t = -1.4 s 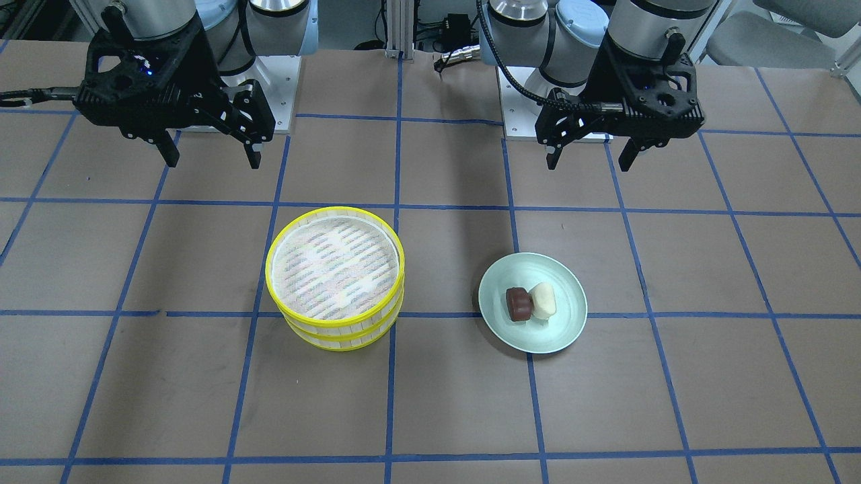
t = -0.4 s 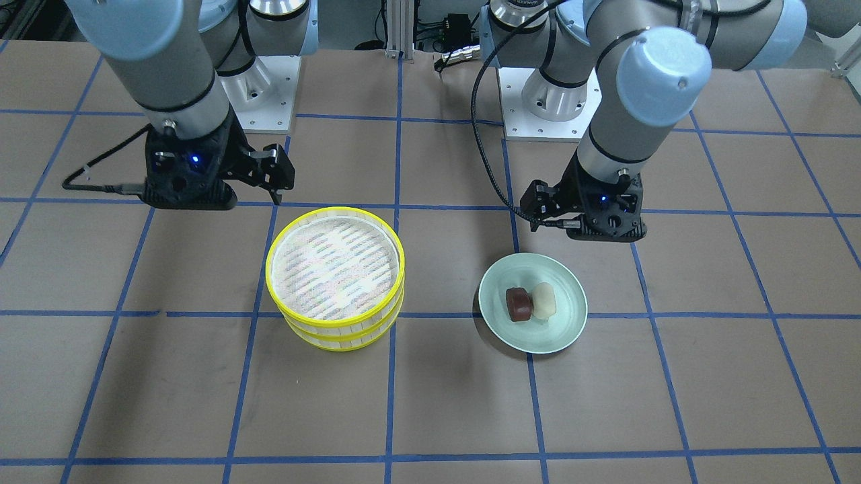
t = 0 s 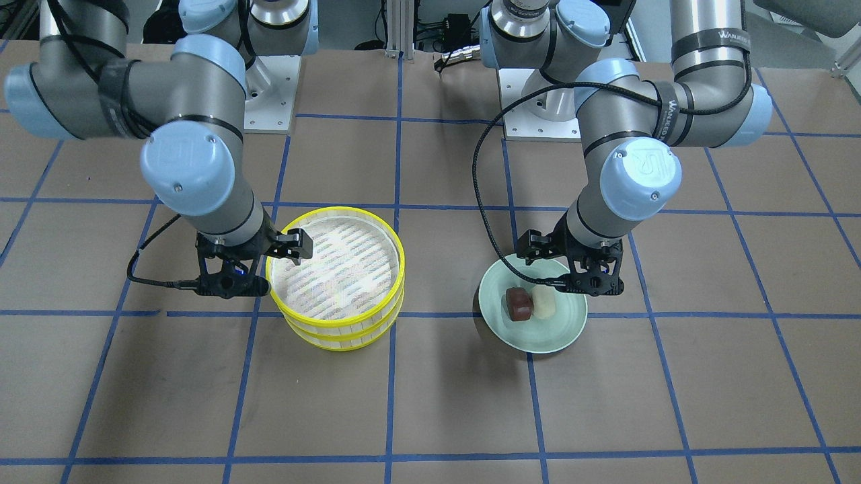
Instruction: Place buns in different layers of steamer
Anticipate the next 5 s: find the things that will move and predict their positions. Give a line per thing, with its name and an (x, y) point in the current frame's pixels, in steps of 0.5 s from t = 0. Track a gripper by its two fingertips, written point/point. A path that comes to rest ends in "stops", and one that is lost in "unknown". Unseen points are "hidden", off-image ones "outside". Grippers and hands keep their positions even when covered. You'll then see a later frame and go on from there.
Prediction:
yellow steamer layer with white liner: (335, 270) (331, 269) (327, 268) (293, 268) (226, 269) (169, 270) (158, 271) (157, 272) (157, 272) (183, 274) (233, 279)
white bun: (543, 300) (545, 301) (546, 303) (545, 305) (542, 309) (523, 309) (439, 295) (380, 289) (383, 289) stops
robot's left gripper: (580, 263)/(530, 260) (581, 293)/(536, 290) (571, 295)/(531, 291) (554, 295)/(537, 293) (548, 298)/(545, 298) (534, 296)/(530, 296) (445, 284)/(441, 284) (378, 278)/(374, 278) (379, 276)/(353, 277) (393, 273)/(342, 274) (487, 306)/(434, 303)
robot's right gripper: (297, 259)/(243, 259) (294, 274)/(255, 275) (272, 272)/(267, 272) (235, 262)/(230, 262) (156, 269)/(151, 269) (96, 271)/(91, 271) (89, 272)/(84, 272) (91, 271)/(85, 272) (91, 271)/(86, 272) (94, 271)/(89, 271) (157, 275)/(152, 275)

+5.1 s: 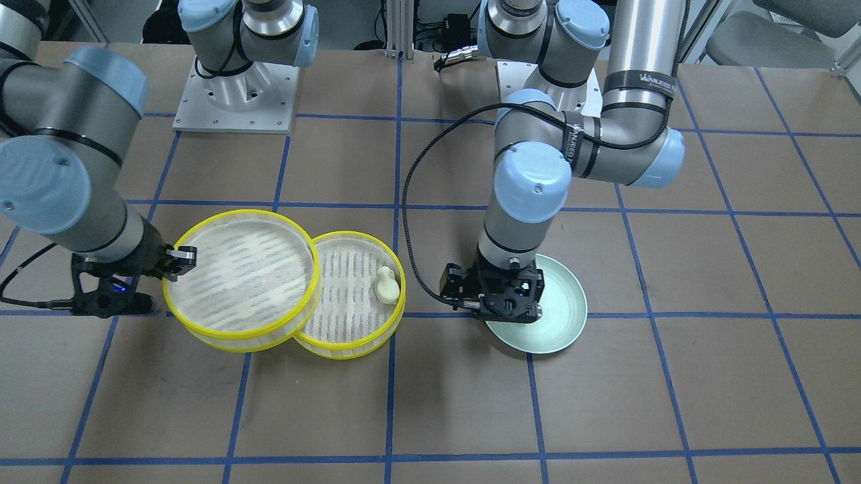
yellow steamer layer with white liner: (242, 280) (276, 279) (310, 278) (338, 277) stops
brown bun: hidden hidden hidden (521, 306) (523, 311) (486, 297) (438, 278) (392, 265) (357, 273) (322, 281) (325, 287)
robot's left gripper: (506, 308)/(454, 306) (551, 307)/(502, 304) (547, 302)/(501, 299) (527, 302)/(516, 302) (525, 305)/(519, 305) (530, 296)/(522, 295) (474, 276)/(466, 275) (388, 254)/(383, 254) (358, 262)/(349, 262) (372, 263)/(323, 264) (420, 267)/(362, 264)
robot's right gripper: (177, 275)/(172, 275) (259, 271)/(254, 270) (273, 272)/(268, 272) (275, 272)/(271, 272) (280, 271)/(263, 271) (275, 256)/(215, 254) (249, 195)/(177, 192) (242, 177)/(169, 173) (249, 177)/(175, 180) stops

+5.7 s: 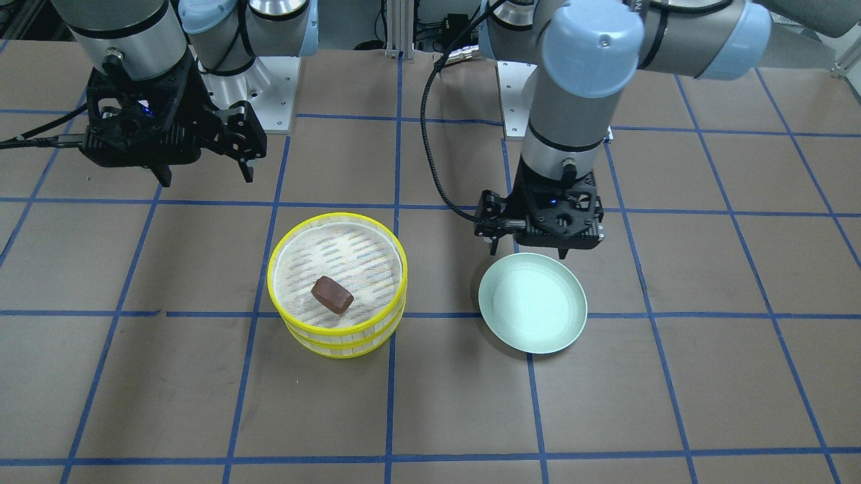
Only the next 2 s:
robot's left gripper: (555, 255)/(492, 252) (620, 218)/(553, 216) (625, 197)/(558, 193) stops

